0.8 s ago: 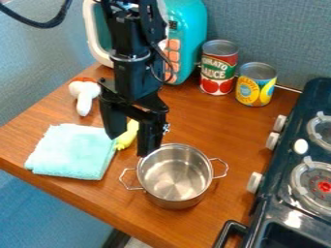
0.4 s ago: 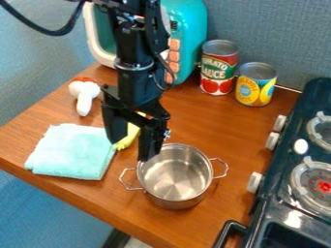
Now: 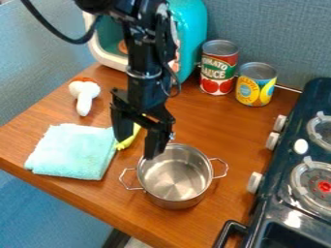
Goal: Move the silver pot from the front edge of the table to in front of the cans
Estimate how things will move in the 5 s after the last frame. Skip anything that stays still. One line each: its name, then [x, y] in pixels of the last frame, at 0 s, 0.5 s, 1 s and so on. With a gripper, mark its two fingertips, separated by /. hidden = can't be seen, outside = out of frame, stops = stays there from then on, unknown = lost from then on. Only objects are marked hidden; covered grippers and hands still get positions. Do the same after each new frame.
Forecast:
silver pot: [175, 177] [175, 177] [175, 176] [175, 174] [187, 147] [202, 113] [222, 109] [227, 120] [223, 127] stops
black robot gripper: [123, 141]/[151, 158] [129, 155]/[153, 169] [136, 164]/[153, 173] [142, 165]/[149, 170] [155, 143]/[161, 147] [170, 116]/[176, 119] [188, 111]/[195, 113] [193, 120]/[201, 121] [189, 128]/[200, 129] [172, 120]/[196, 121] [161, 115]/[194, 115]

